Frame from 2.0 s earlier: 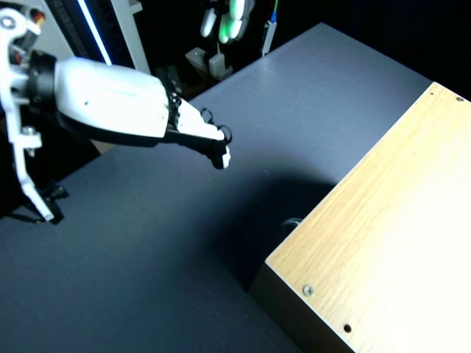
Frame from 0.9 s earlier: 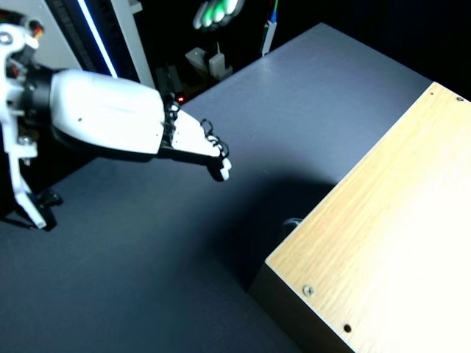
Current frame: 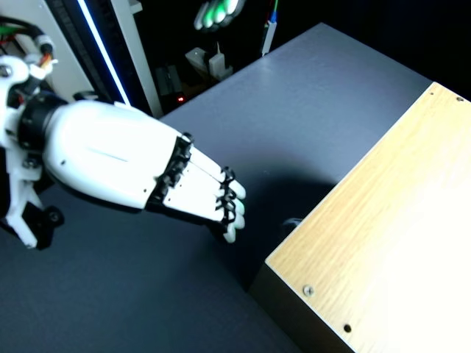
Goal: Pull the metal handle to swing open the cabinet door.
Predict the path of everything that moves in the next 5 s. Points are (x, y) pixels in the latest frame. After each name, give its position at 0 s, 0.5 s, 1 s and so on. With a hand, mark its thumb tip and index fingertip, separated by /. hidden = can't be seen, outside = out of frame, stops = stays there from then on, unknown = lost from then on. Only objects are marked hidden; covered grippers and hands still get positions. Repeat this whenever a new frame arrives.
left robot hand: (188, 147)/(244, 195) (204, 156)/(253, 214) (207, 138)/(255, 196) (199, 146)/(246, 217) (188, 197)/(222, 282) (193, 191)/(219, 270) (198, 186)/(216, 257) (205, 182)/(217, 246) (221, 185)/(234, 245) (237, 188)/(250, 245) (250, 191)/(263, 244)

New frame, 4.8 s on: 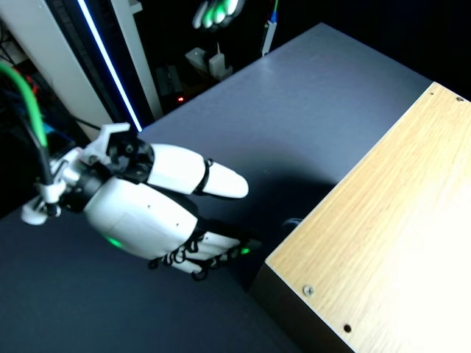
reddish-brown cabinet door with metal handle: (315, 209) (315, 209) (315, 209) (315, 209) (315, 209) (315, 209) (313, 206) (311, 203) (308, 196) (305, 189) (302, 183)
left robot hand: (247, 190)/(261, 244) (254, 191)/(266, 244) (260, 191)/(272, 244) (265, 193)/(279, 244) (269, 190)/(283, 240) (271, 192)/(286, 238) (269, 187)/(281, 233) (266, 183)/(275, 229) (261, 175)/(266, 221) (256, 164)/(257, 210) (251, 156)/(249, 201)

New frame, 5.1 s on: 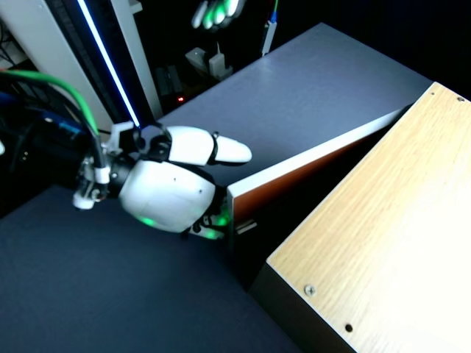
left robot hand: (251, 156)/(249, 201) (246, 148)/(243, 193) (239, 141)/(238, 188) (231, 137)/(236, 186) (223, 132)/(235, 185) (214, 125)/(234, 181) (205, 108)/(233, 164) (195, 91)/(232, 147) (185, 94)/(227, 151) (174, 125)/(223, 186) (160, 161)/(217, 227)

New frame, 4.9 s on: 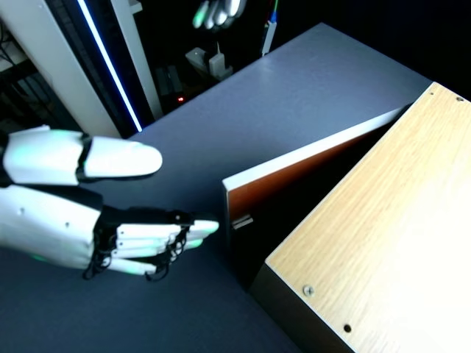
reddish-brown cabinet door with metal handle: (300, 179) (300, 179) (300, 179) (300, 179) (300, 177) (298, 174) (298, 173) (297, 170) (295, 159) (295, 148) (297, 135)
left robot hand: (161, 160)/(218, 226) (156, 165)/(214, 232) (177, 163)/(232, 228) (200, 160)/(252, 223) (216, 155)/(265, 216) (220, 148)/(268, 207) (224, 141)/(275, 203) (236, 117)/(291, 183) (234, 95)/(286, 157) (224, 82)/(273, 140) (219, 60)/(267, 113)

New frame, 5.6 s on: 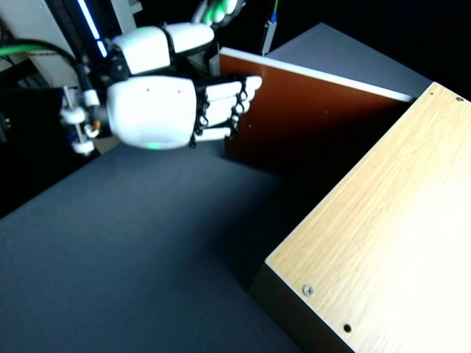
reddish-brown cabinet door with metal handle: (300, 121) (305, 113) (305, 113) (307, 112) (312, 108) (316, 105) stops
left robot hand: (213, 32)/(261, 81) (216, 25)/(254, 68) (213, 49)/(253, 87) (215, 50)/(253, 85) (218, 40)/(254, 74) (222, 33)/(254, 63) (216, 22)/(250, 51) (213, 28)/(246, 59) (208, 41)/(242, 72) (209, 67)/(244, 97) (194, 99)/(230, 128)

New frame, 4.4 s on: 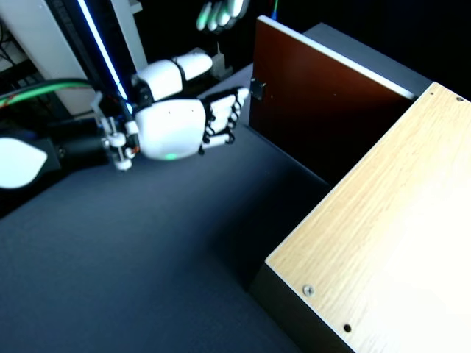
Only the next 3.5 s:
left robot hand: (212, 61)/(247, 91) (197, 93)/(233, 122) (194, 125)/(232, 157) (196, 143)/(238, 177) (188, 146)/(233, 179) (177, 110)/(222, 143) (162, 70)/(208, 93) (151, 48)/(195, 68)

